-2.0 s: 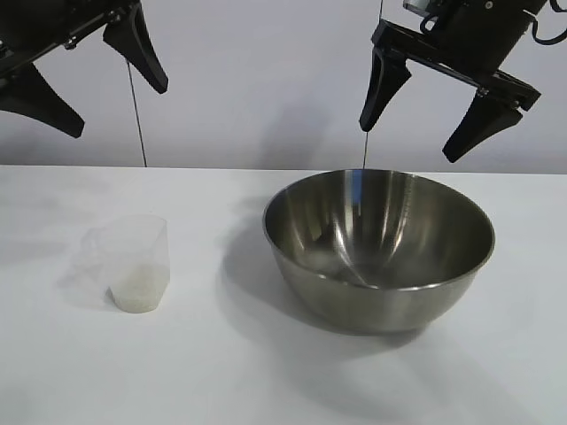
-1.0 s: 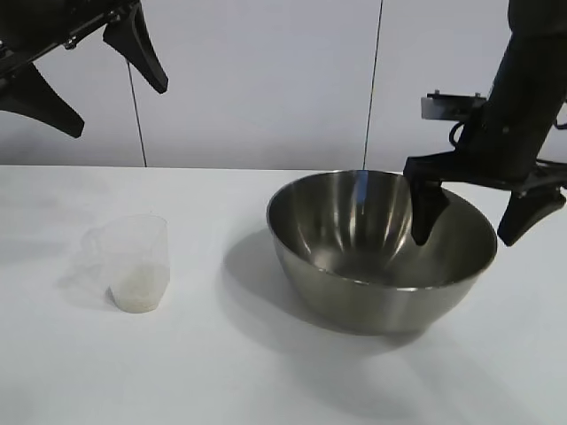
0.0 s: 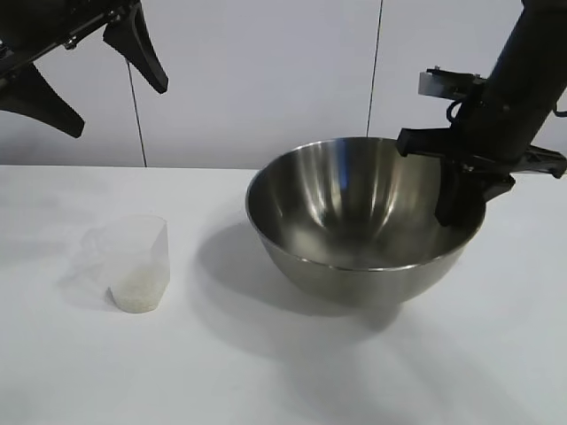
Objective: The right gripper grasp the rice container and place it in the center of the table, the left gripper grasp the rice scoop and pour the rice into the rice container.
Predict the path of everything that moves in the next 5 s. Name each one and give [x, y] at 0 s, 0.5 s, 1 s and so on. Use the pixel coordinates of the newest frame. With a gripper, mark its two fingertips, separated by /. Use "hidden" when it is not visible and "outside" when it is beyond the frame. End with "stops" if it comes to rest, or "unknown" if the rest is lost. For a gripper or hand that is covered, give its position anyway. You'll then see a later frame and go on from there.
stainless steel bowl: [365, 222] [298, 239] [291, 256] [284, 274] stops
robot's left gripper: [103, 123]/[154, 95] [103, 123]/[154, 95] [103, 123]/[154, 95] [104, 120]/[155, 92] [104, 118]/[155, 91] [105, 114]/[155, 87] [101, 79]/[148, 63] [13, 8]/[64, 22] outside/[7, 53] outside/[34, 249] [11, 276]/[59, 299]
robot's right gripper: [445, 225]/[446, 225] [384, 234]/[385, 234] [372, 260]/[372, 260] [357, 261]/[382, 262] [355, 149]/[409, 156] [369, 143]/[426, 151] [370, 143]/[427, 151] [376, 146]/[433, 151] stops

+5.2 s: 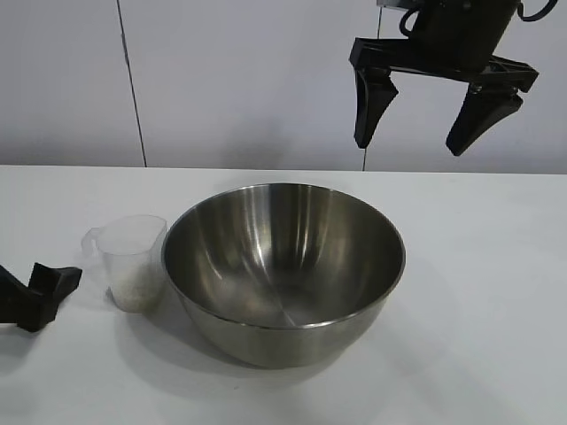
clear plastic rice scoop cup: [131, 262] [131, 262] [130, 262] [123, 261] [110, 252] [124, 177] [185, 146] [239, 173] [249, 201] [248, 191] [255, 176]
white rice grains: [138, 290] [138, 290] [137, 290] [127, 289] [109, 280] [125, 203] [175, 169] [229, 194] [255, 250] [270, 289] [276, 297]
robot's left gripper: [21, 260]/[69, 282] [40, 263]/[87, 284] [57, 243]/[103, 262] [64, 232]/[94, 241] [97, 232]/[98, 232] [91, 132]/[91, 132] [180, 109]/[181, 109] [272, 152]/[272, 152] [290, 161]/[290, 162] [293, 148]/[293, 148] [297, 139]/[296, 139]

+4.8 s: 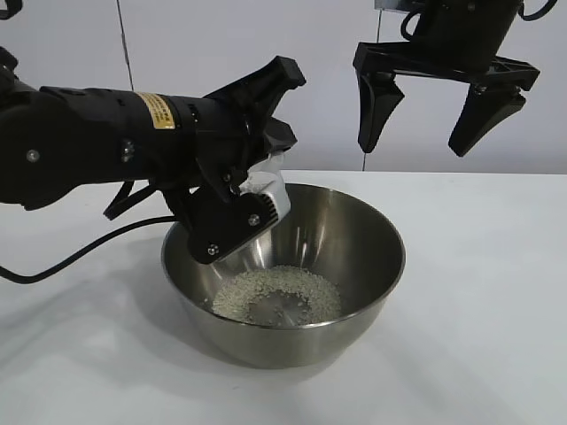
clear plastic rice scoop cup: [249, 188] [257, 162] [182, 101] [106, 40] [98, 130] [105, 227] [114, 253] [119, 261] [132, 267] stops
robot's left gripper: [297, 139]/[296, 140] [285, 112]/[285, 112] [204, 100]/[204, 100] [79, 11]/[79, 11] [39, 113]/[39, 113] [92, 208]/[92, 208] [99, 236]/[99, 236] [80, 245]/[104, 252] [21, 291]/[69, 310] outside/[50, 255] [11, 62]/[70, 54]

